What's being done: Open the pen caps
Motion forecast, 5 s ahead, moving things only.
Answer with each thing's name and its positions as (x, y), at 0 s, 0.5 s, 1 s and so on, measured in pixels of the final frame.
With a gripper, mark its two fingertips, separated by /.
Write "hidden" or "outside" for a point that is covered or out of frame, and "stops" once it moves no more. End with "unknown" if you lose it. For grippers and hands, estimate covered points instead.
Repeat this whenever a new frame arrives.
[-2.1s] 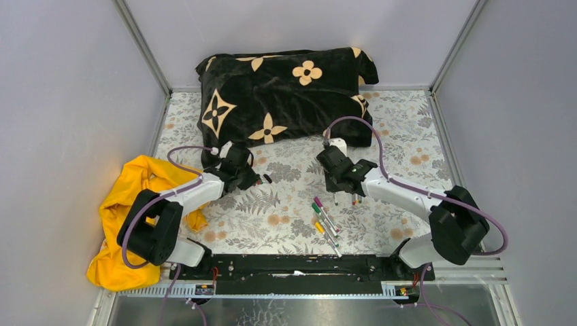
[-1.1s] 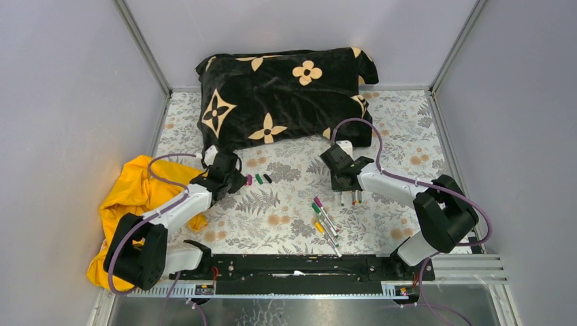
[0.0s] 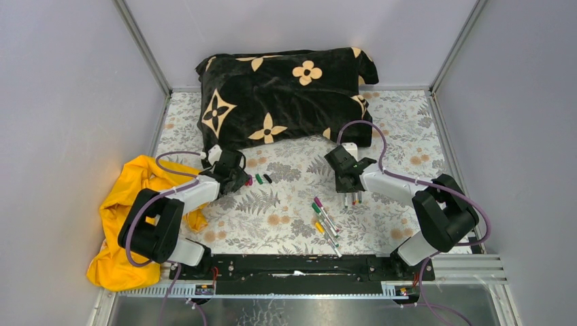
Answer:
white pen with green tip: (345, 191) (348, 193) (347, 193) (354, 191) (361, 189) (368, 187) (377, 187) (385, 187) (389, 186) (384, 187) (377, 188)
robot's right gripper: (343, 188)/(346, 188) (345, 189)/(349, 189) (346, 189)/(348, 189) (347, 186)/(349, 186) (348, 186)/(352, 185) (347, 180)/(354, 180) (352, 176)/(361, 176) (391, 180)/(391, 180) (395, 184)/(395, 184) (388, 183)/(388, 183) (378, 185)/(378, 185)

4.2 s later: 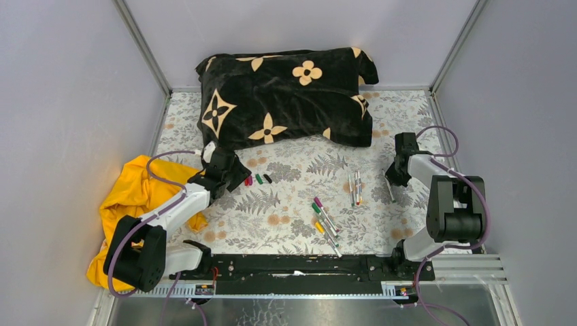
white pen with green tip: (389, 186) (381, 187) (374, 189) (366, 191) (366, 191) (366, 191) (366, 191) hidden hidden hidden (366, 191)
white pen with magenta tip: (328, 217) (328, 217) (328, 217) (328, 217) (328, 217) (328, 217) (328, 217) (329, 217) (329, 218) (323, 209) (315, 203)
magenta pen cap: (317, 202) (317, 202) (317, 202) (317, 202) (317, 202) (317, 202) (317, 202) hidden hidden hidden (308, 186)
robot's left gripper: (240, 179)/(249, 171) (240, 179)/(249, 171) (240, 179)/(249, 171) (241, 179)/(250, 170) (247, 177)/(258, 167) (255, 174)/(267, 166) (256, 174)/(267, 166) (256, 174)/(267, 166) (256, 174)/(267, 166) (270, 173)/(280, 167) (291, 183)/(301, 179)
robot's right gripper: (392, 182)/(392, 182) (383, 184)/(383, 184) (377, 184)/(377, 184) (374, 183)/(375, 183) (342, 194)/(349, 194) (328, 210)/(335, 208) (325, 212)/(332, 210) (325, 214)/(331, 211) (327, 213)/(328, 212) (323, 202)/(324, 201) (312, 199)/(313, 198)

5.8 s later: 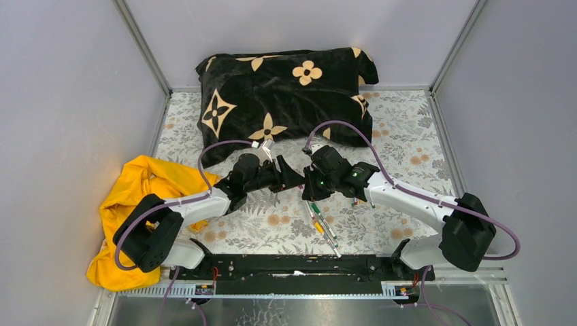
white pen with magenta tip: (307, 204) (305, 204) (305, 203) (305, 202) (305, 201) (305, 201) (305, 201) (305, 198) (308, 197) (317, 196) (325, 195)
magenta pen cap: (301, 188) (299, 187) (300, 187) (300, 185) (300, 184) (300, 184) (300, 184) (298, 180) (295, 179) (280, 178) (265, 177)
robot's left gripper: (299, 183)/(307, 179) (302, 181)/(307, 178) (302, 180)/(304, 179) (303, 178)/(303, 178) (303, 177)/(303, 177) (303, 177)/(303, 177) (301, 176)/(301, 176) (300, 172)/(301, 172) (300, 170)/(300, 170) (286, 149)/(286, 149) (271, 152)/(272, 151)
robot's right gripper: (304, 197)/(305, 196) (302, 196)/(303, 196) (302, 196)/(303, 196) (302, 195)/(303, 195) (301, 194)/(303, 193) (301, 193)/(302, 193) (301, 194)/(301, 194) (302, 190)/(302, 190) (302, 188)/(302, 188) (309, 206)/(309, 206) (317, 198)/(317, 198)

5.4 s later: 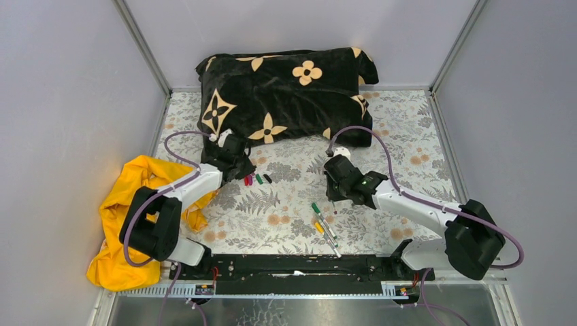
white pen with magenta tip: (332, 194) (340, 195) (344, 194) (347, 192) (348, 193) (347, 193) (346, 194) hidden (346, 194) stops
robot's left gripper: (252, 169)/(252, 169) (248, 175)/(249, 175) (246, 177)/(251, 174) (245, 173)/(251, 170) (246, 170)/(251, 167) (246, 168)/(252, 165) (251, 170)/(261, 164) (259, 175)/(269, 168) stops
robot's right gripper: (329, 193)/(329, 193) (338, 191)/(338, 191) (342, 191)/(342, 191) (346, 190)/(346, 189) (344, 188)/(347, 188) (343, 185)/(349, 184) (329, 192)/(337, 189) (322, 210)/(330, 207) (323, 220)/(331, 217) stops

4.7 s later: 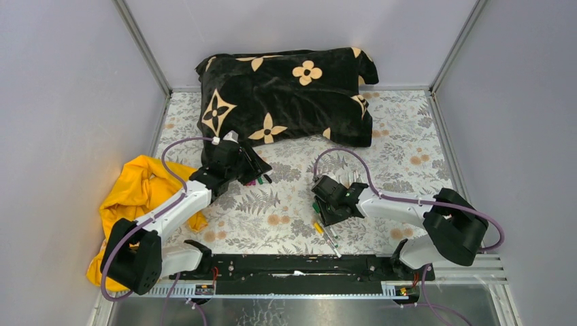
white pen with green tip: (326, 224) (326, 222) (326, 220) (316, 209) (308, 202) (306, 200) (305, 200) (305, 200) (306, 201) (308, 201) (317, 200)
green pen cap: (316, 208) hidden hidden hidden hidden hidden (297, 183) (297, 183) (298, 182) (295, 181) (281, 179)
robot's left gripper: (261, 174)/(271, 167) (262, 173)/(272, 167) (270, 174)/(280, 167) (290, 181)/(299, 175) (295, 184)/(305, 178) (298, 184)/(304, 179) (301, 180)/(302, 180) (302, 180)/(302, 180) (303, 180)/(303, 180) (300, 176)/(300, 176) (284, 159)/(284, 159)
robot's right gripper: (324, 222)/(332, 219) (328, 221)/(329, 220) (327, 216)/(328, 215) (314, 202)/(315, 202) (306, 199)/(308, 198) (302, 197)/(304, 197) (302, 197)/(303, 197) (300, 198)/(304, 196) (301, 197)/(303, 196) (301, 194)/(301, 194) (309, 204)/(309, 204)

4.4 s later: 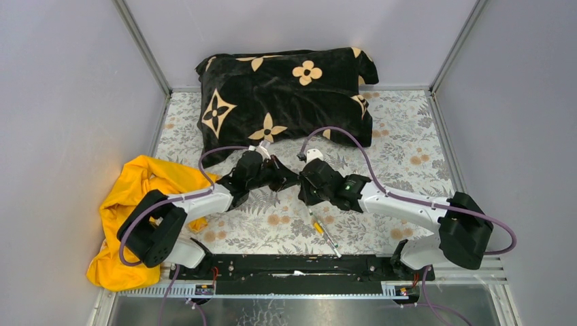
white pen with green tip: (307, 201) (315, 201) (323, 200) (331, 200) (334, 198) (338, 195) stops
green pen cap: (298, 182) (284, 180) (270, 177) (259, 176) (261, 177) (262, 178) (262, 178) (262, 178) (262, 178) hidden hidden
robot's left gripper: (301, 177)/(301, 177) (284, 160)/(284, 160) (273, 162)/(273, 162) (256, 176)/(258, 175) (254, 177)/(259, 175) (256, 171)/(261, 168) (259, 165)/(264, 162) (261, 164)/(265, 161) (260, 166)/(269, 160) (263, 176)/(275, 170) (266, 180)/(278, 174)
robot's right gripper: (302, 196)/(302, 196) (308, 203)/(308, 203) (318, 197)/(318, 197) (329, 195)/(329, 195) (332, 195)/(332, 195) (336, 193)/(336, 193) (335, 189)/(338, 188) (336, 189)/(340, 188) (331, 189)/(339, 187) (324, 213)/(333, 209) (326, 230)/(335, 225)

